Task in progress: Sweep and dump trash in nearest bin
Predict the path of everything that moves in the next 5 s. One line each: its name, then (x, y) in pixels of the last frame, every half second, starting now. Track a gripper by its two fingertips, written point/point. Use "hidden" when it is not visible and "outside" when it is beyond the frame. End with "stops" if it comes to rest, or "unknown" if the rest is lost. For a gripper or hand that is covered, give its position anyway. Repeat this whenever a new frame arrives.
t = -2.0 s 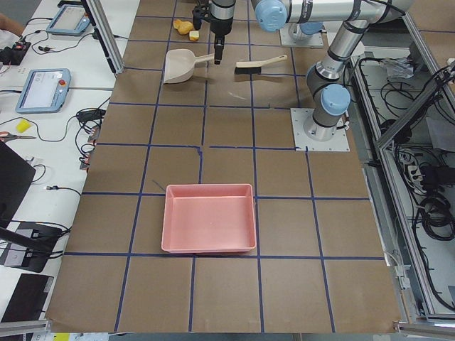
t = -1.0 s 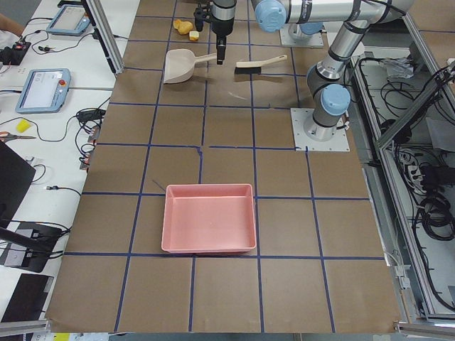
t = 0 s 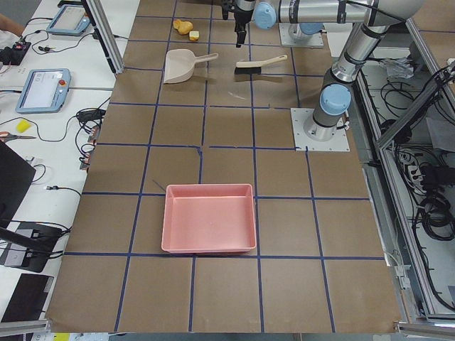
beige hand brush with black bristles: (257, 65) (257, 65) (257, 65) (257, 65) (257, 65) (257, 65) (257, 65) (257, 63) (257, 62) (250, 59) (241, 56)
robot's left gripper: (239, 47)/(238, 33) (255, 53)/(252, 40) (265, 58)/(261, 46) (268, 61)/(265, 50) (271, 67)/(269, 56) (271, 68)/(269, 57) (272, 67)/(270, 56) (273, 67)/(272, 57) (273, 63)/(273, 60) (277, 57)/(276, 54) (275, 50)/(275, 47)

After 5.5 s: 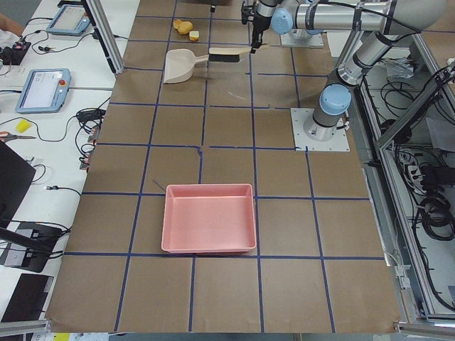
beige hand brush with black bristles: (233, 53) (207, 85) (199, 97) (198, 97) (194, 88) (190, 77) (188, 69) (189, 61) (190, 47) (191, 42) (192, 37)
beige dustpan: (183, 65) (183, 65) (183, 65) (183, 65) (180, 59) (178, 53) (176, 38) (178, 13) (184, 3) stops
robot's left gripper: (252, 54)/(252, 51) (227, 85)/(226, 81) (219, 98)/(219, 93) (219, 98)/(219, 93) (217, 92)/(217, 88) (209, 74)/(208, 69) (209, 71)/(209, 67) (208, 60)/(207, 56) (209, 47)/(208, 43) (207, 38)/(207, 34) (210, 37)/(210, 34)
robot's right gripper: (213, 14)/(214, 5) (208, 44)/(208, 35) (208, 61)/(208, 51) (208, 63)/(208, 54) (208, 62)/(208, 58) (206, 58)/(206, 55) (202, 30)/(201, 27) outside outside outside outside

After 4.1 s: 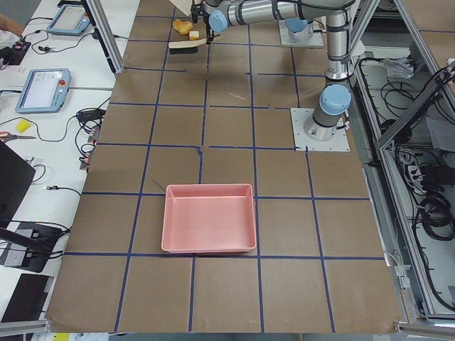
beige hand brush with black bristles: (191, 45) (191, 41) (192, 37) (193, 33) (192, 32) (190, 29) (191, 23) (196, 13) (198, 4) (201, 7) (203, 18)
beige dustpan: (184, 1) (185, 3) (186, 4) (187, 6) (185, 9) (186, 11) (188, 13) stops
small yellow sponge block: (194, 36) hidden hidden hidden hidden hidden (199, 29) (203, 24) stops
round orange-yellow food piece: (186, 28) (186, 27) (186, 27) (186, 26) (186, 25) (187, 23) (189, 20) (191, 17) stops
robot's left gripper: (209, 45)/(208, 41) (207, 37)/(207, 34) (210, 37)/(210, 34) (209, 35)/(209, 32) (208, 34)/(208, 31) (204, 33)/(204, 30) (207, 24)/(207, 21) (212, 16)/(212, 13) (216, 3)/outside (212, 16)/(212, 13) (218, 31)/(218, 28)

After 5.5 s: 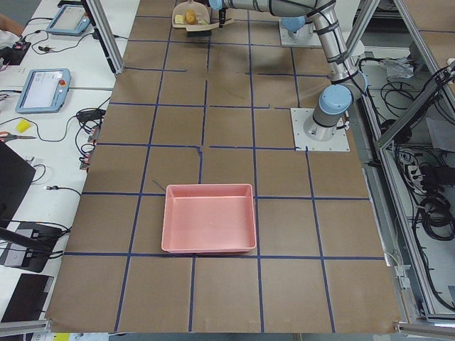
beige hand brush with black bristles: (205, 28) (203, 23) (200, 16) (195, 9) (192, 12) (200, 30) (215, 49) (227, 54) (240, 58) (243, 60) (246, 62)
robot's left gripper: (221, 28)/(221, 25) (218, 23)/(218, 19) (216, 17)/(216, 13) (212, 7)/(211, 3) (211, 5)/(211, 2) (214, 30)/(214, 27) (238, 52)/(238, 49) (249, 61)/(248, 57) (258, 56)/(257, 53) (262, 59)/(262, 56) (263, 64)/(262, 60)

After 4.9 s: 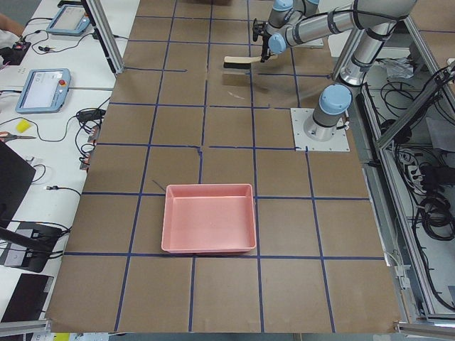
beige hand brush with black bristles: (245, 62) (249, 64) (252, 67) (252, 68) (253, 68) (253, 67) (253, 67) (253, 67) (254, 66) stops
beige dustpan: hidden hidden hidden hidden hidden hidden hidden (173, 9) (173, 18) (173, 26) (174, 33)
robot's left gripper: (262, 63)/(262, 59) (265, 67)/(265, 63) stops
robot's right gripper: outside outside outside outside outside outside outside (197, 1)/outside (197, 17)/(197, 14) (198, 23)/(198, 20) (198, 28)/(198, 25)

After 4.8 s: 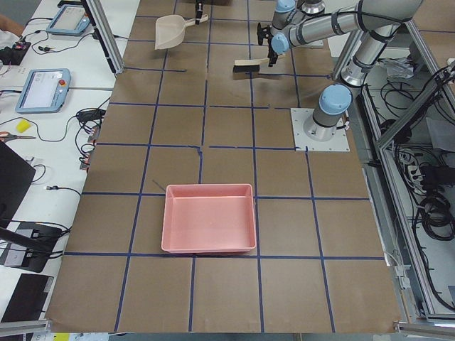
beige dustpan: (173, 30) (174, 37) (174, 44) (175, 51) (177, 56) (179, 61) stops
robot's left gripper: (270, 67)/(269, 59) (266, 61)/(265, 49) (253, 62)/(254, 50) (235, 77)/(236, 65) (222, 79)/(222, 65) (213, 74)/(214, 60) (208, 69)/(209, 54) (208, 67)/(210, 52) (208, 65)/(210, 50) (209, 61)/(212, 47) (210, 61)/(213, 47)
robot's right gripper: (198, 25)/(198, 22) (198, 33)/(198, 30) (198, 44)/(198, 41) (200, 47)/(200, 44) (203, 56)/(203, 52) (204, 58)/(204, 55) (204, 60)/(204, 56) (205, 61)/(205, 57) (204, 62)/(205, 57) (201, 58)/(203, 53) (201, 34)/(202, 29)

